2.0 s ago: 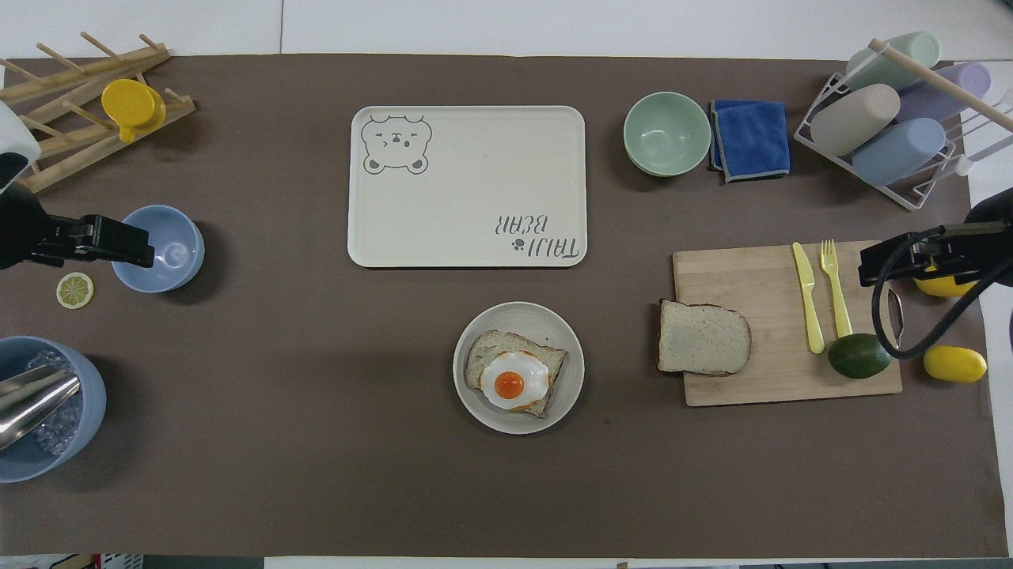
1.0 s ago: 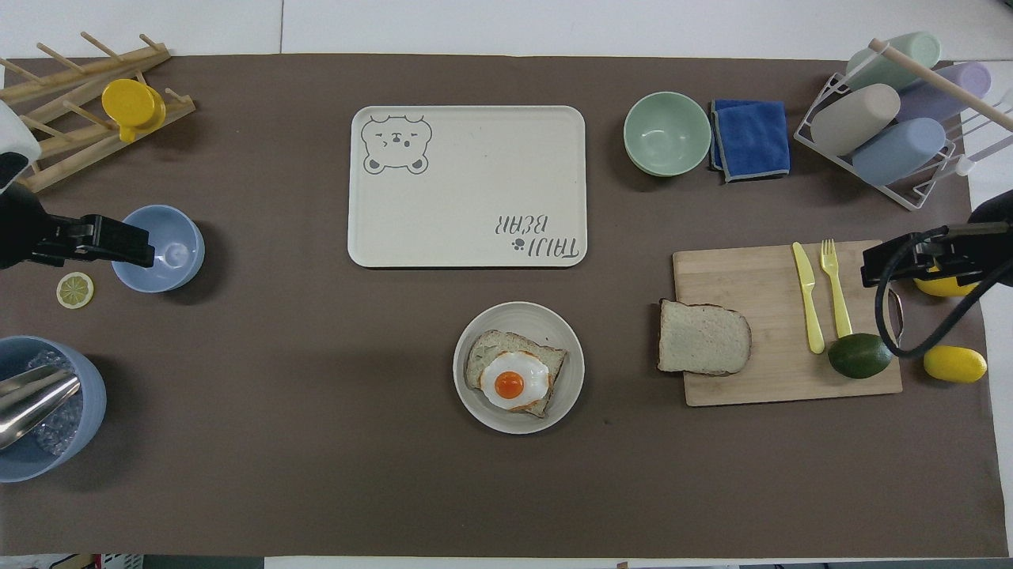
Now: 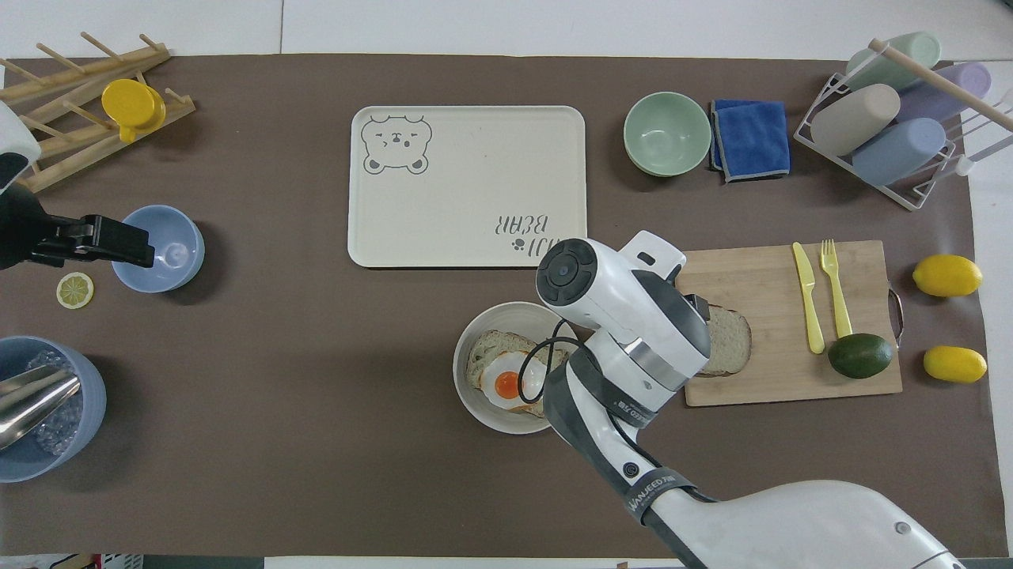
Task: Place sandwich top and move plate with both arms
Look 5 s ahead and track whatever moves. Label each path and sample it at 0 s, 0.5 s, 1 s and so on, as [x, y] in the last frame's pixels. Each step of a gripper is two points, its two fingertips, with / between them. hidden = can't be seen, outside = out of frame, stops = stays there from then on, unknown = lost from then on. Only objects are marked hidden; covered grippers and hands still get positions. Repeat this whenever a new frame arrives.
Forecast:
plain bread slice: [703, 338] [703, 338] [703, 338] [689, 336] [621, 336] [529, 351] [530, 351] [519, 356] stops
robot's left gripper: [143, 254]/[58, 256] [143, 255]/[57, 256] [143, 255]/[57, 256] [142, 257]/[57, 258] [146, 267]/[61, 268] [150, 273]/[66, 274] [153, 282]/[70, 283] [161, 283]/[79, 284] [233, 305]/[162, 310] [361, 342]/[301, 345] [453, 361]/[410, 362]
robot's right gripper: [692, 317]/[636, 326] [690, 327]/[644, 335] [693, 337]/[649, 344] [678, 345]/[663, 347] [598, 343]/[591, 344] [520, 360]/[515, 362] [503, 376]/[493, 379] [532, 352]/[474, 364] [761, 262]/[682, 261] [926, 287]/[837, 285] [949, 280]/[860, 281]

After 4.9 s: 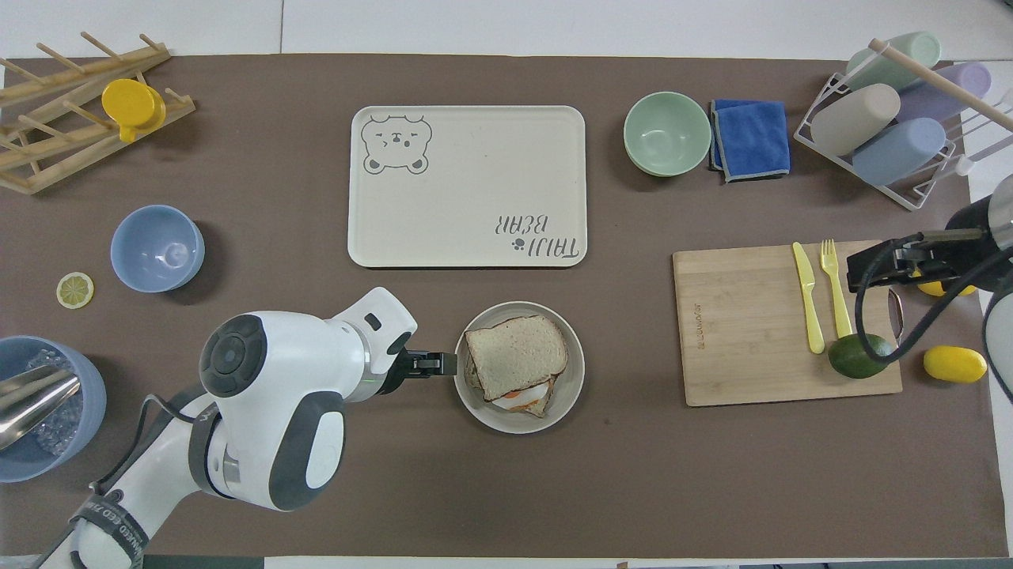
plain bread slice: [516, 356] [516, 356] [516, 356] [516, 355] [510, 348] [458, 236] [438, 176] [439, 168] stops
round white plate: [518, 367] [518, 367] [518, 367] [517, 366] [513, 360] [465, 253] [443, 191] stops
bread slice with fried egg: [516, 373] [516, 373] [516, 373] [516, 373] [510, 367] [462, 261] [441, 198] stops
robot's left gripper: [445, 360]/[399, 362] [461, 362]/[427, 363] [469, 368]/[442, 371] [464, 370]/[456, 371] [453, 362]/[451, 362] [398, 270]/[396, 271] [380, 201]/[378, 201] [383, 188]/[381, 188] [386, 176]/[352, 185] [247, 161]/[188, 177] [130, 215]/[49, 229]
robot's right gripper: [941, 279]/[853, 281] [973, 282]/[883, 285] [975, 286]/[886, 288] [975, 286]/[886, 288] [975, 286]/[886, 288] [975, 286]/[886, 288] [975, 286]/[886, 288] [976, 286]/[887, 288] outside/[950, 289] outside/[940, 289] outside/[940, 289]

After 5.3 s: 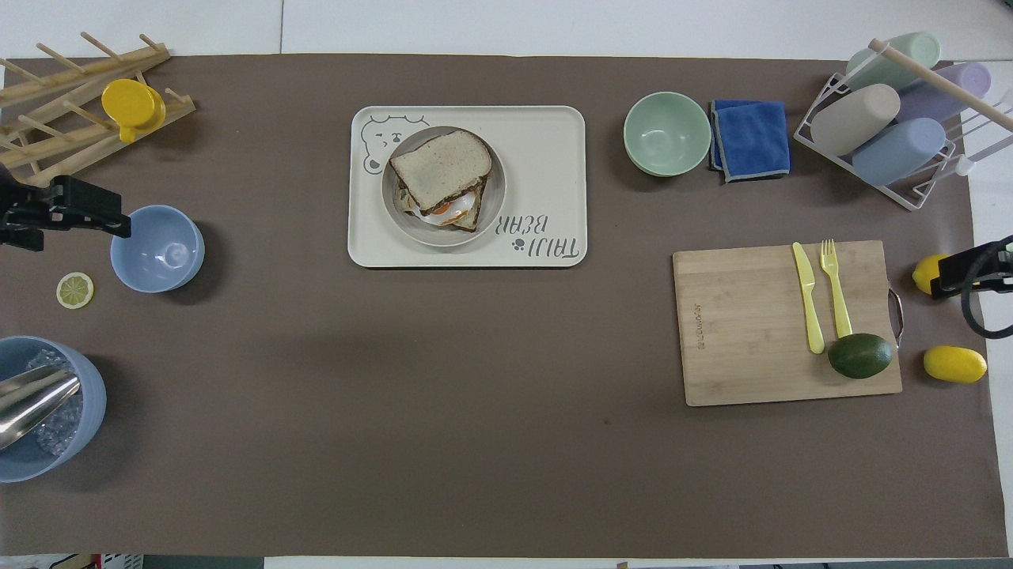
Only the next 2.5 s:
robot's right gripper: outside/[940, 289] outside/[940, 289] outside/[940, 289] outside/[940, 289] outside/[933, 300] outside/[939, 254]

